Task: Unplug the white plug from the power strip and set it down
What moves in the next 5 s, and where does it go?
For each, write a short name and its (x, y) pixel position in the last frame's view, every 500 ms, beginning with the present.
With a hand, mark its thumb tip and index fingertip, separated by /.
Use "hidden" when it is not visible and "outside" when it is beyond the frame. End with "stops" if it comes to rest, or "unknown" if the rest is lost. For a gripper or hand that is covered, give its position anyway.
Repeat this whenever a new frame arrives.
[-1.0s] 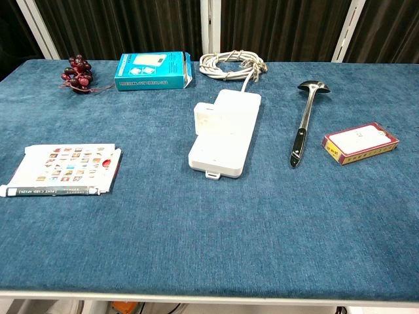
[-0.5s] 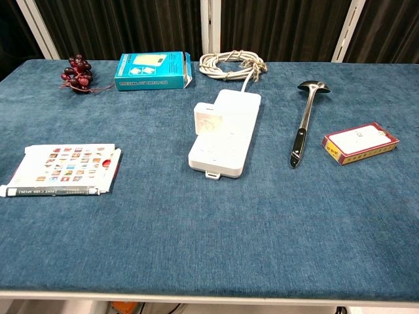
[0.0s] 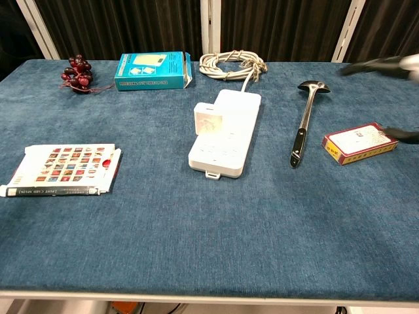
white plug: (209, 120) (209, 120) (209, 120) (210, 121) (210, 121) (210, 121) (209, 120) (204, 110) (192, 89) (151, 104) (141, 110)
left hand: outside (155, 122)/(198, 71) (190, 137)/(223, 101) (209, 138)/(239, 108) (212, 135)/(232, 117) (214, 134)/(228, 122) (213, 133)/(226, 120) (208, 122)/(221, 108) (197, 102)/(210, 86) (145, 120)/(172, 83) outside
right hand: (382, 131)/(340, 72) (301, 124)/(255, 90) (287, 133)/(245, 102) (286, 136)/(244, 106) (283, 139)/(242, 109) (282, 141)/(243, 113) (282, 142)/(243, 114) (283, 141)/(245, 115) (285, 139)/(249, 117) (322, 108)/(283, 76) outside

